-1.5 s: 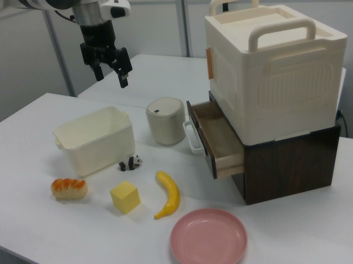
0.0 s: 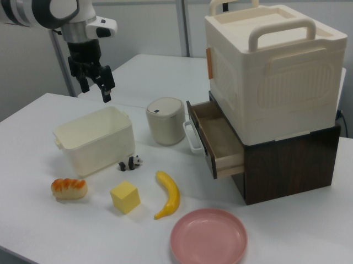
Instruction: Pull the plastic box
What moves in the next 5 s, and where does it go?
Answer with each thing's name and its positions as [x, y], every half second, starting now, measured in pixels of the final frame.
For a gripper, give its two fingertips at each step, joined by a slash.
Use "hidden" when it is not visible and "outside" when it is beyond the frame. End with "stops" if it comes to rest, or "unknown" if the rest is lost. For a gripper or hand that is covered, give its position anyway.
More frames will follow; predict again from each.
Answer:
gripper: [107, 101]/[88, 93] [110, 105]/[91, 96] [110, 105]/[91, 96] [114, 99]/[95, 90] [116, 98]/[95, 92] [111, 100]/[84, 105] [107, 117]/[82, 124] [113, 127]/[89, 136] [113, 130]/[90, 140] [115, 133]/[92, 144] [124, 137]/[102, 149]

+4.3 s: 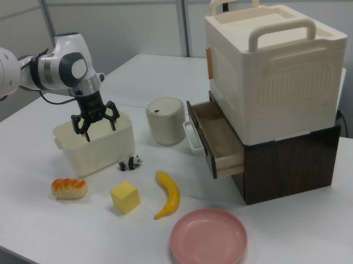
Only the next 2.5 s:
cream plastic box: [95, 141] [99, 144] [103, 146] stops
gripper: [114, 131]/[90, 142] [120, 136]/[98, 148] [127, 137]/[104, 149] [121, 124]/[95, 132] [113, 108]/[90, 105] [122, 109]/[102, 103]

